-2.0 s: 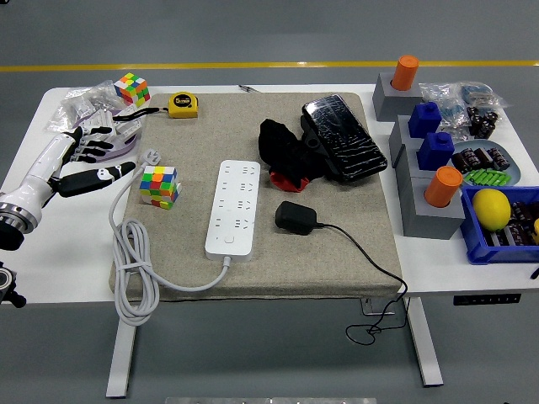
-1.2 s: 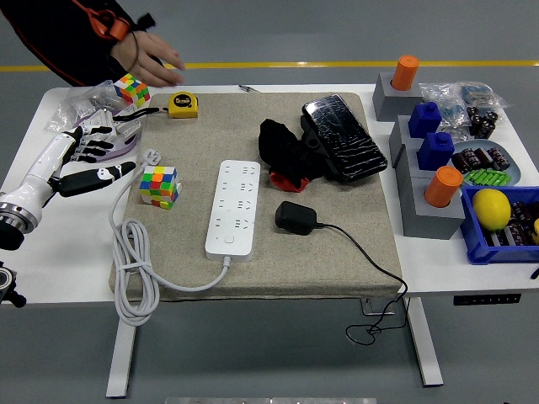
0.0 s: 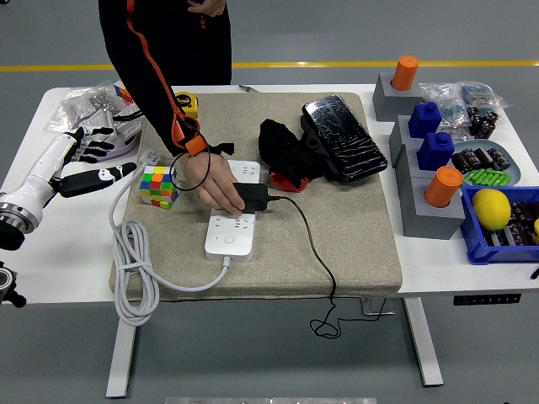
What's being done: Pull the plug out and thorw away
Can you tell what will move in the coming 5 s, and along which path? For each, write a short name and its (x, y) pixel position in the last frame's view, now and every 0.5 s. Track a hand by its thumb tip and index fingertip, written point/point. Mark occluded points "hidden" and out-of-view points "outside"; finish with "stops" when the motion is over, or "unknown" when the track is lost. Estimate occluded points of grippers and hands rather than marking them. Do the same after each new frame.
black power adapter plug: (248, 197) (251, 198) (251, 199) (251, 199) (251, 199) (251, 199) (250, 201) (258, 201) (262, 203) stops
white power strip: (233, 211) (233, 211) (233, 211) (233, 211) (233, 211) (233, 212) (233, 213) (240, 214) (244, 215) stops
white and black robot hand: (135, 166)/(113, 130) (153, 168)/(132, 130) (229, 200)/(223, 151) (256, 213)/(259, 162) (259, 212)/(259, 167) (254, 216)/(255, 176) (246, 214)/(250, 181) (258, 207)/(262, 173) (267, 200)/(272, 165) (264, 199)/(272, 165) (269, 206)/(273, 170)
human hand on the left: (238, 183)/(243, 207) (232, 155)/(240, 171) (229, 151)/(238, 166) (229, 151)/(237, 166) (229, 151)/(237, 166) (229, 152)/(237, 166) (229, 152)/(237, 167) (232, 154)/(240, 168) stops
human hand on the right: (190, 2)/(189, 9) (199, 1)/(200, 7) outside outside outside outside outside outside outside outside outside

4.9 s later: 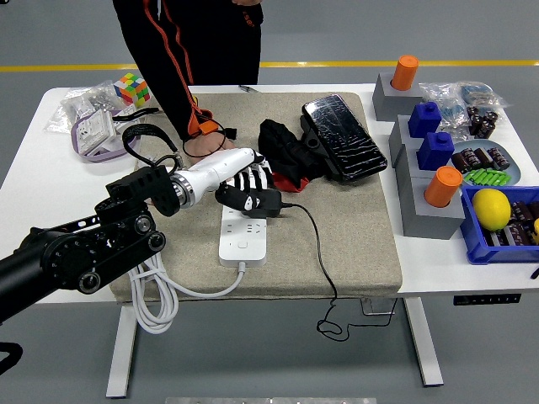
black power adapter plug: (262, 203) (262, 203) (262, 203) (262, 203) (262, 205) (261, 205) (260, 204) (268, 199) (283, 198) (302, 210) (305, 223)
white and black robot hand: (262, 205)/(271, 176) (287, 209)/(276, 153) (262, 224)/(269, 177) (250, 221)/(260, 183) (254, 221)/(263, 183) (271, 218)/(271, 177) (262, 216)/(264, 178) (268, 212)/(272, 174) (281, 211)/(286, 173) (301, 223)/(303, 182) (305, 235)/(309, 198)

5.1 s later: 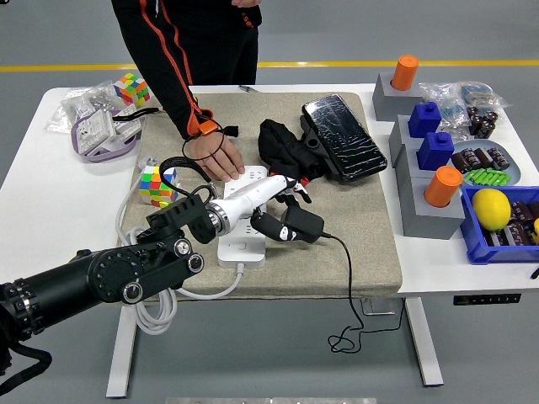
black power adapter plug: (303, 224) (306, 239) (299, 244) (295, 249) (291, 253) stops
white and black robot hand: (302, 236)/(309, 200) (306, 210)/(294, 151) (249, 212)/(248, 160) (206, 254)/(219, 221) (216, 276)/(230, 243) (223, 276)/(237, 243) (227, 275)/(241, 241) (228, 276)/(242, 242) (230, 280)/(244, 246) (227, 272)/(241, 238) (220, 204)/(228, 161)
human hand on the left: (236, 157)/(244, 173) (261, 160)/(227, 182) (259, 165)/(229, 183) (259, 165)/(231, 185) (259, 165)/(232, 185) (259, 165)/(233, 184) (259, 165)/(234, 184) (259, 165)/(237, 185) (259, 166)/(240, 185) (262, 167)/(239, 185) (81, 2)/(80, 21)

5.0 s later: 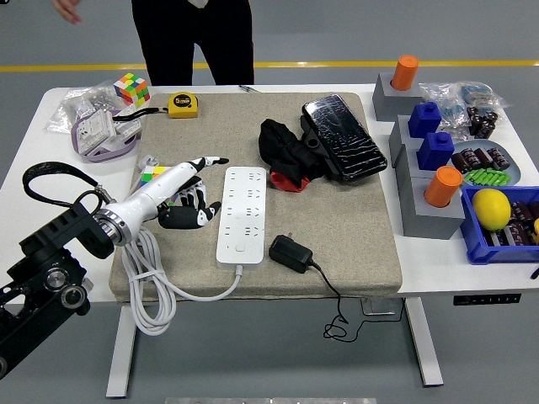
white and black robot hand: (220, 204)/(228, 161) (186, 165)/(161, 123) (152, 146)/(124, 113) (153, 156)/(123, 114) (144, 150)/(111, 109) (144, 147)/(111, 105) stops

